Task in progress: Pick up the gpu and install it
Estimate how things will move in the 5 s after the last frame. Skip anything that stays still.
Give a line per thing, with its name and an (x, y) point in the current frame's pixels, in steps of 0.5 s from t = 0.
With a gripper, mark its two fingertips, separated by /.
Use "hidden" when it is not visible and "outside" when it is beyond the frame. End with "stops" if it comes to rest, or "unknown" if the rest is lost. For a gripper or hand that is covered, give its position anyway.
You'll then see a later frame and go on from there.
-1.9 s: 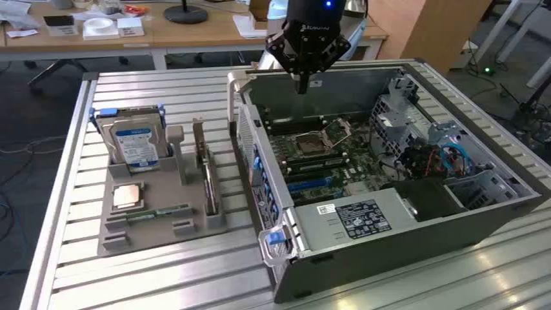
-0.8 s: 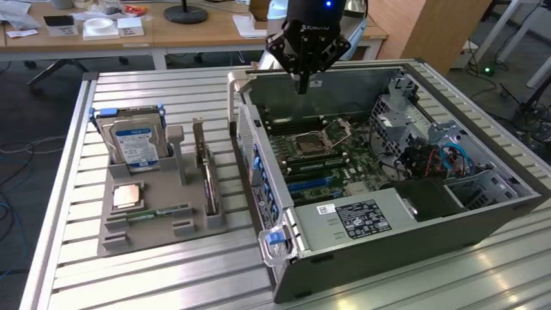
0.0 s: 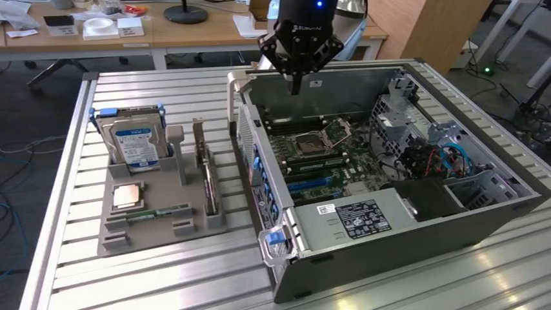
gripper: (293, 92)/(293, 92) (284, 93)/(283, 93) (276, 94)/(276, 94) (268, 95)/(268, 95) (259, 96)/(259, 96) (250, 98)/(250, 98) (243, 98)/(242, 98) (233, 100)/(233, 100) (223, 101)/(223, 101) (214, 102)/(213, 103) (205, 104)/(205, 104)

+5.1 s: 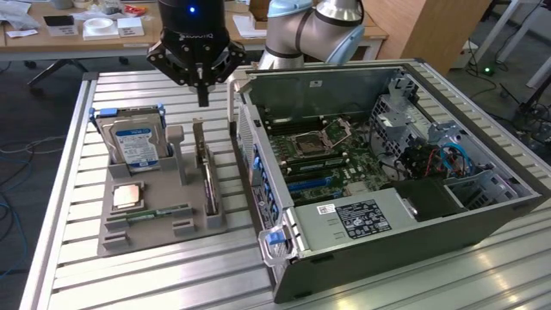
gripper: (204, 104)/(204, 104) (203, 104)/(203, 104) (203, 104)/(202, 104) (203, 104)/(202, 104) (203, 104)/(202, 104) (203, 106)/(203, 106) (203, 109)/(202, 109) (195, 111)/(195, 111) (195, 114)/(194, 114) stops

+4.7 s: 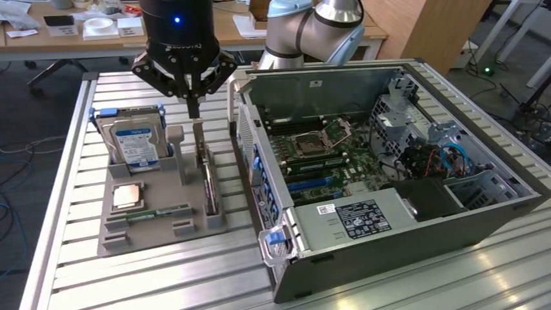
gripper: (195, 115)/(195, 115) (195, 116)/(195, 116) (195, 117)/(195, 117) (195, 117)/(195, 117) (196, 117)/(194, 117) (204, 116)/(186, 117) (206, 116)/(184, 117) (206, 118)/(184, 119) (207, 122)/(185, 123) (207, 126)/(185, 127) (207, 129)/(186, 130)

